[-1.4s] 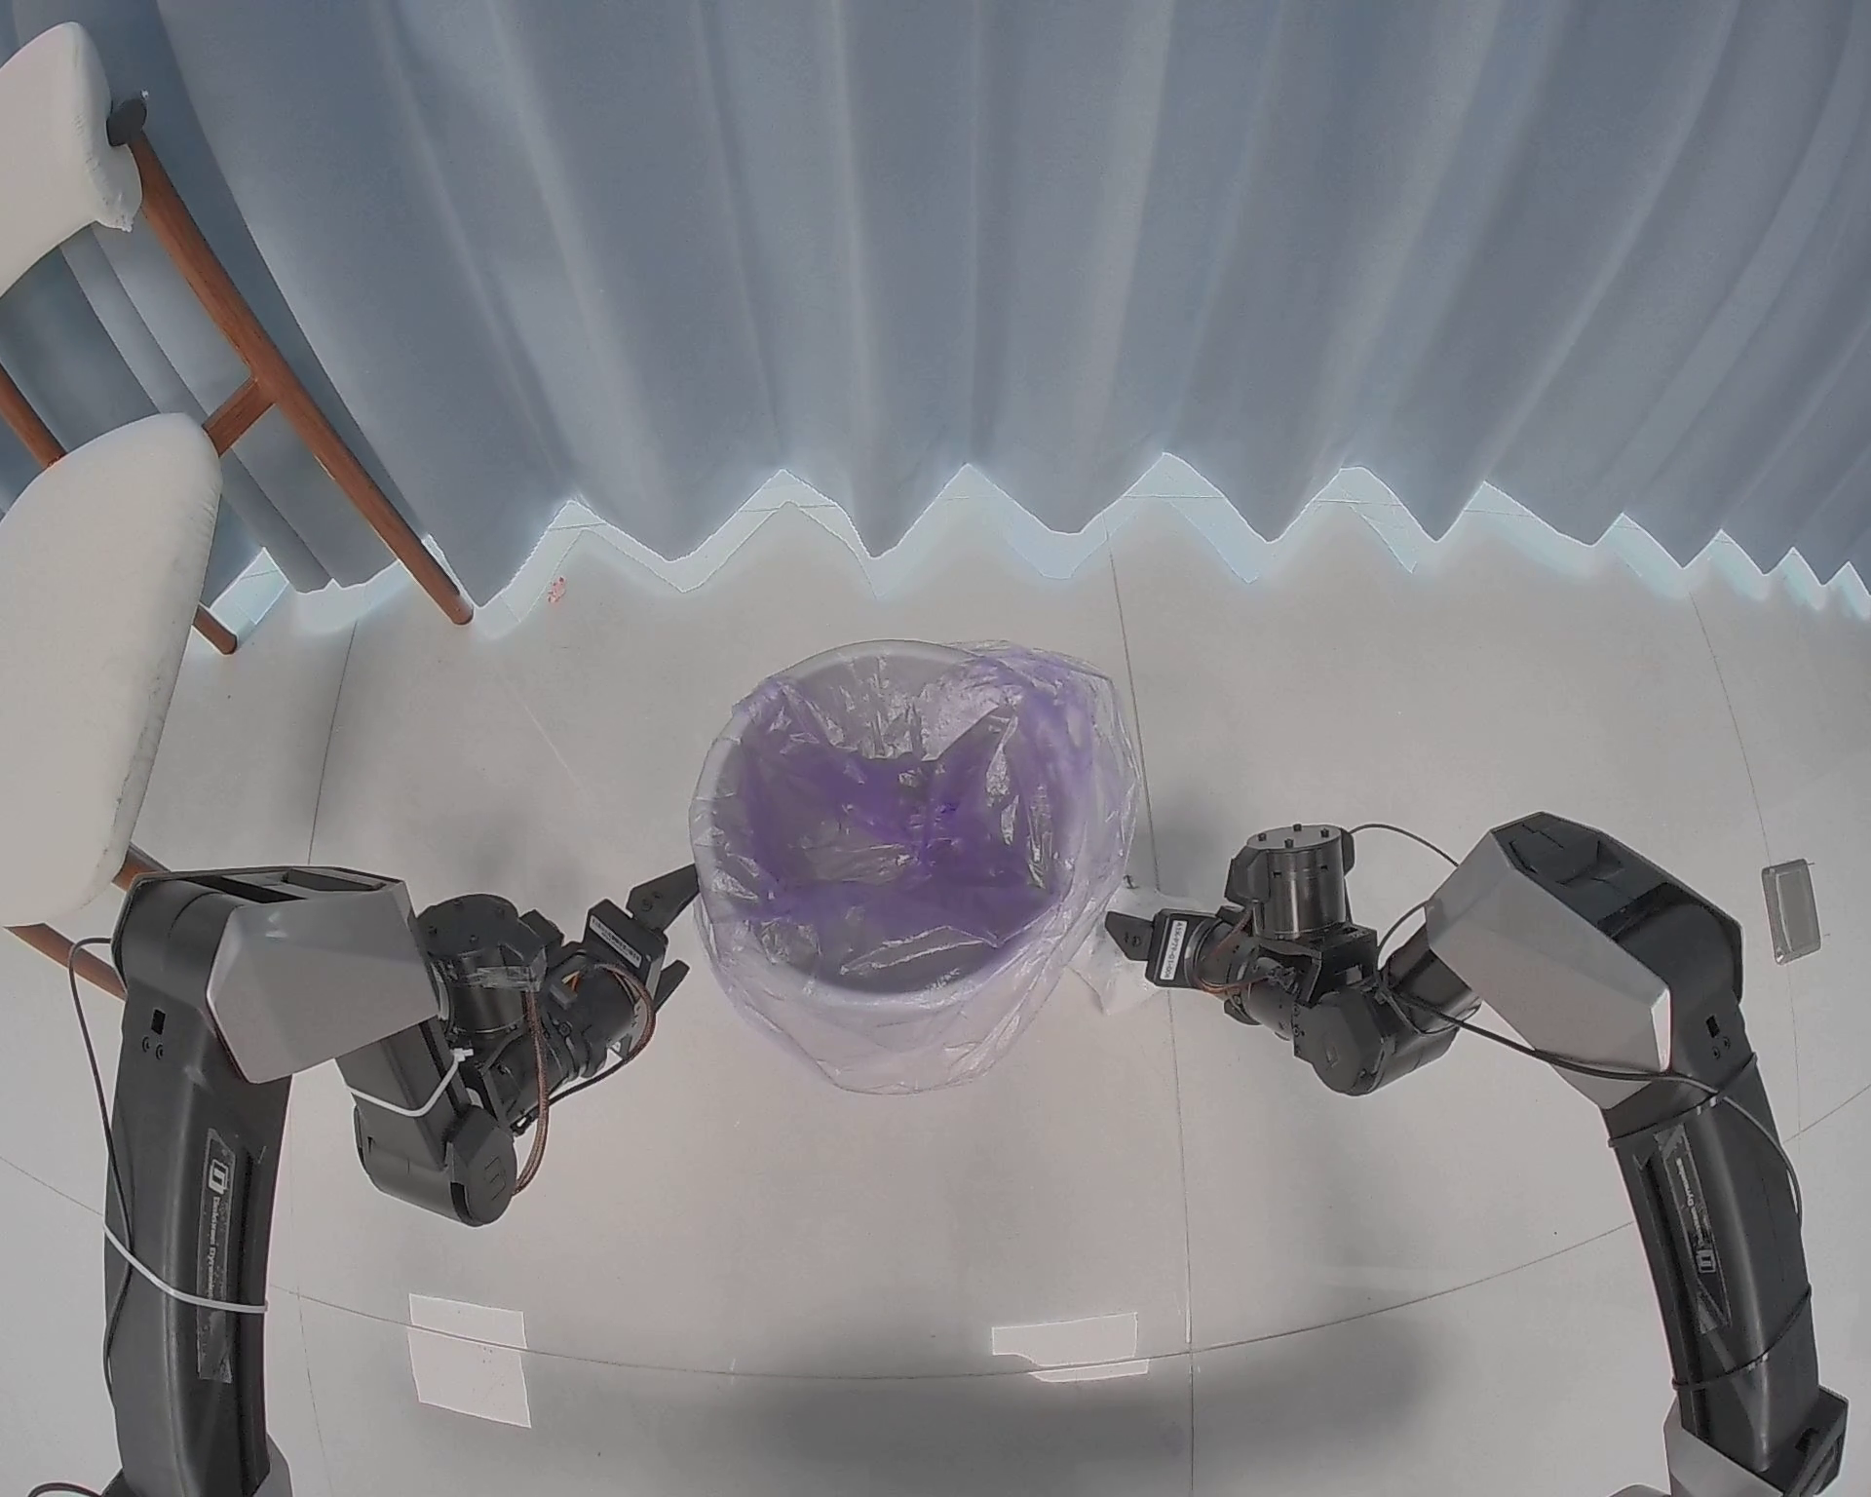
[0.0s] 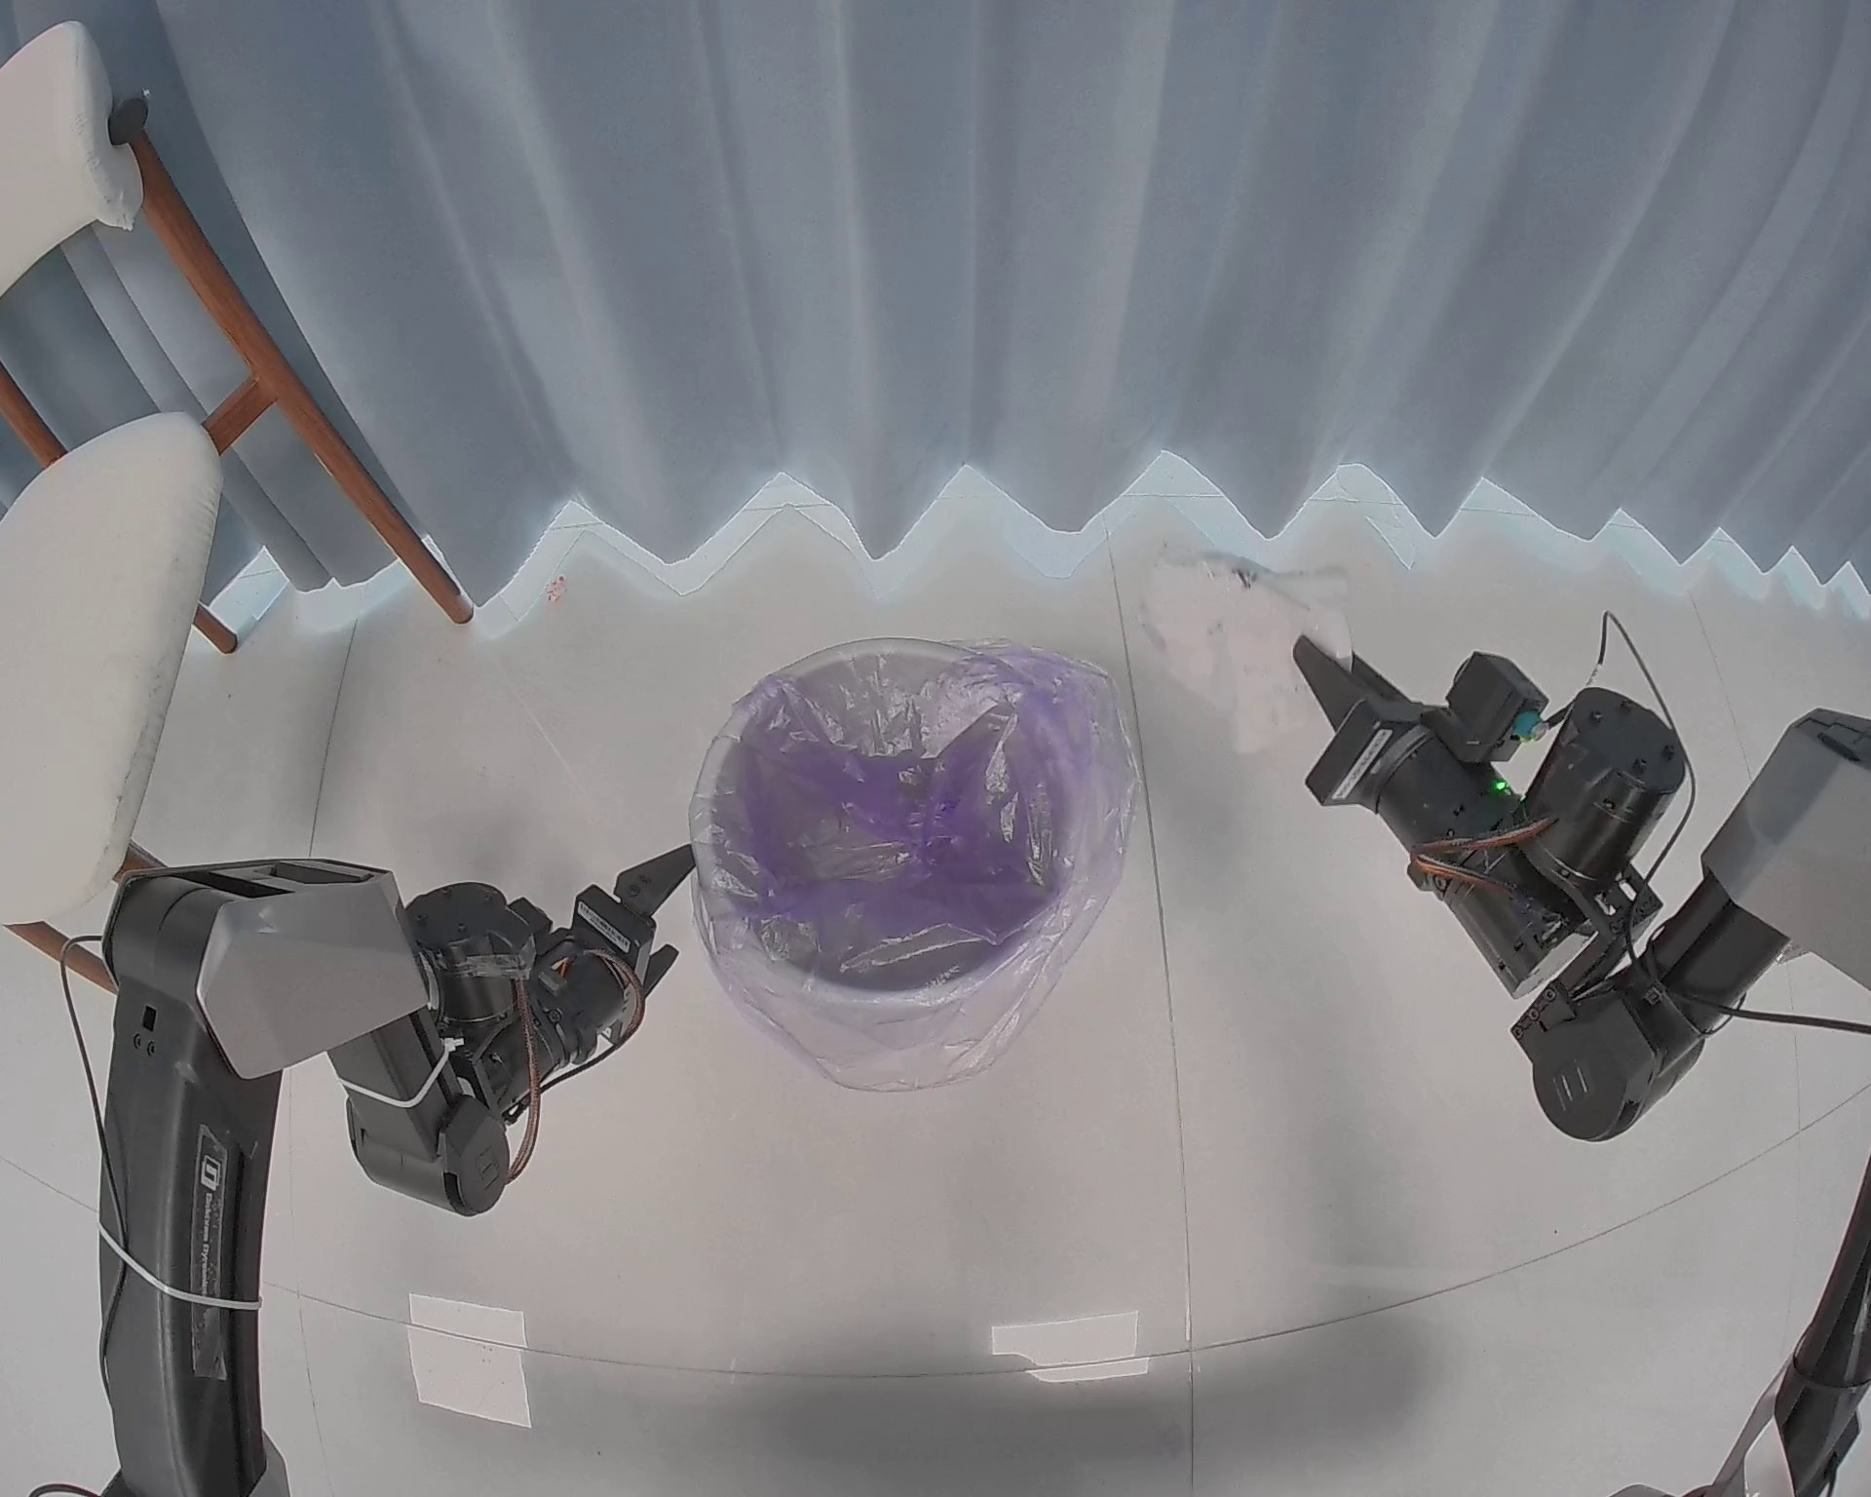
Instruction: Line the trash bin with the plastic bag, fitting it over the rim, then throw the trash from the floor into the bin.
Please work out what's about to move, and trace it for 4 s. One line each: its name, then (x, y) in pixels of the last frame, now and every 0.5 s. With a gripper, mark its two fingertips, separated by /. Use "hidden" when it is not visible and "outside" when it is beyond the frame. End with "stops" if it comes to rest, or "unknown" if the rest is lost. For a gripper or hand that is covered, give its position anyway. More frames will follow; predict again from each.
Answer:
crumpled white trash: (1243, 643) (1089, 713) (936, 782) (888, 841) (899, 865) stops
robot's left gripper: (671, 945)/(696, 854) (673, 945)/(699, 854) (677, 946)/(704, 857) (678, 947)/(706, 858) (674, 945)/(702, 856) (600, 782)/(642, 693) (401, 657)/(474, 562) (103, 902)/(186, 884) (109, 1259)/(244, 1332)
robot's right gripper: (1302, 650)/(1314, 651) (1074, 693)/(1087, 691) (946, 797)/(959, 793) (889, 834)/(987, 807) (928, 696)/(1066, 673) (1313, 654)/(1447, 647) (1660, 779)/(1754, 760) (1763, 1045)/(1850, 973) (1768, 1215)/(1867, 1163)

